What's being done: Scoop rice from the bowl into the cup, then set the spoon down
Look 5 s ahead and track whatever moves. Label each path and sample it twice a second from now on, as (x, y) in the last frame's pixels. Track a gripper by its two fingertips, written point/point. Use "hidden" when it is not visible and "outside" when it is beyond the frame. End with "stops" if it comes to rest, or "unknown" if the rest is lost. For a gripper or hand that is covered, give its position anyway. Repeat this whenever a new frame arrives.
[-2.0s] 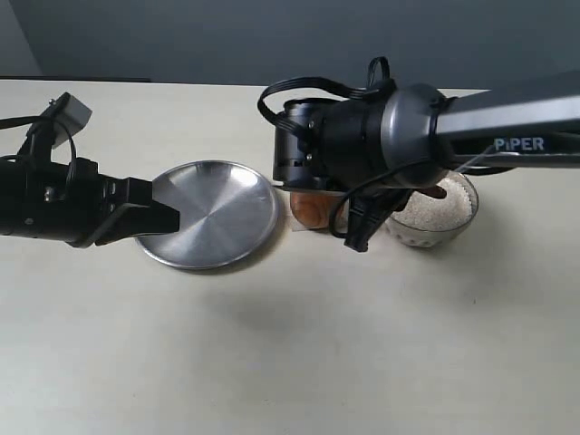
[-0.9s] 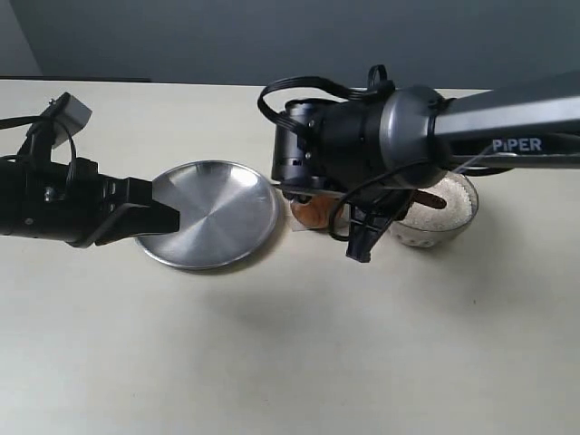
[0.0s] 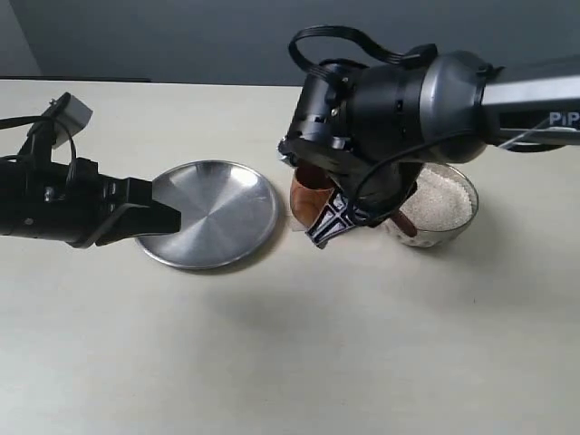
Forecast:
red-brown wooden spoon: (364, 185) (315, 186) (260, 190) (218, 200) (220, 214) (220, 218) (221, 221) stops
robot's left gripper: (139, 195)/(139, 195) (139, 195)/(139, 195) (139, 195)/(139, 195) (139, 195)/(139, 195) (139, 195)/(139, 195) (139, 195)/(139, 195) (138, 194)/(138, 194) (136, 193)/(136, 192) (136, 192)/(136, 192) (134, 192)/(134, 191) (116, 160)/(116, 160)
robot's right gripper: (380, 217)/(392, 206) (318, 216)/(330, 209) (264, 225)/(277, 221) (215, 238)/(228, 234) (217, 245)/(231, 242) (217, 248)/(233, 245) (217, 244)/(241, 237) (240, 208)/(244, 207) (259, 148)/(259, 148) (306, 99)/(307, 98) (397, 89)/(397, 89)

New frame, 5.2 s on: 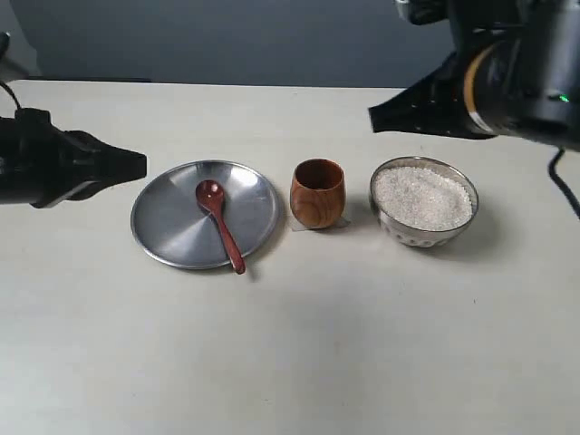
robot's left gripper: (92, 136)/(92, 136) (26, 84)/(26, 84) (21, 154)/(21, 154) outside outside outside outside outside outside outside outside
robot's right gripper: (450, 102)/(451, 102) outside outside outside outside outside outside outside outside stops

